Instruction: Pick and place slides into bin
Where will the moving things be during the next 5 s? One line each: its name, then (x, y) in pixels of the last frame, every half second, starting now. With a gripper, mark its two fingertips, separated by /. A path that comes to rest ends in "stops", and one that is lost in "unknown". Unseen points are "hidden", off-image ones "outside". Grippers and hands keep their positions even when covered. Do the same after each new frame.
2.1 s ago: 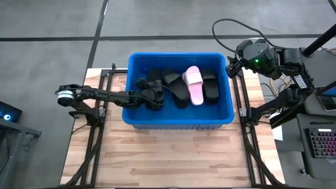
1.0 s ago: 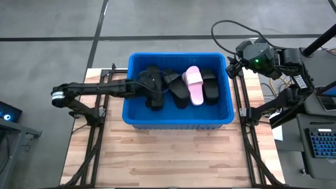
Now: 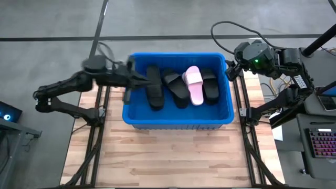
robot's left gripper: (154, 81)/(154, 81) (123, 76)/(123, 76) (125, 85)/(125, 85) (132, 99)/(132, 99) (130, 104)/(130, 104) (125, 105)/(125, 105) (125, 107)/(125, 107) (126, 105)/(126, 105) (125, 105)/(125, 105) (126, 106)/(126, 106) (127, 103)/(127, 103)
robot's right gripper: (226, 60)/(233, 54) (215, 60)/(222, 55) (198, 65)/(204, 59) (195, 65)/(202, 59) (195, 64)/(202, 59) (193, 65)/(200, 60) (175, 53)/(179, 46) (154, 80)/(156, 71) (144, 95)/(146, 88) (176, 93)/(176, 93) (207, 91)/(207, 91)

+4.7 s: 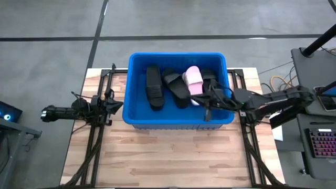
robot's right gripper: (189, 95)/(189, 95) (216, 89)/(216, 89) (225, 84)/(225, 84) (229, 88)/(229, 88) (219, 98)/(219, 98) stops

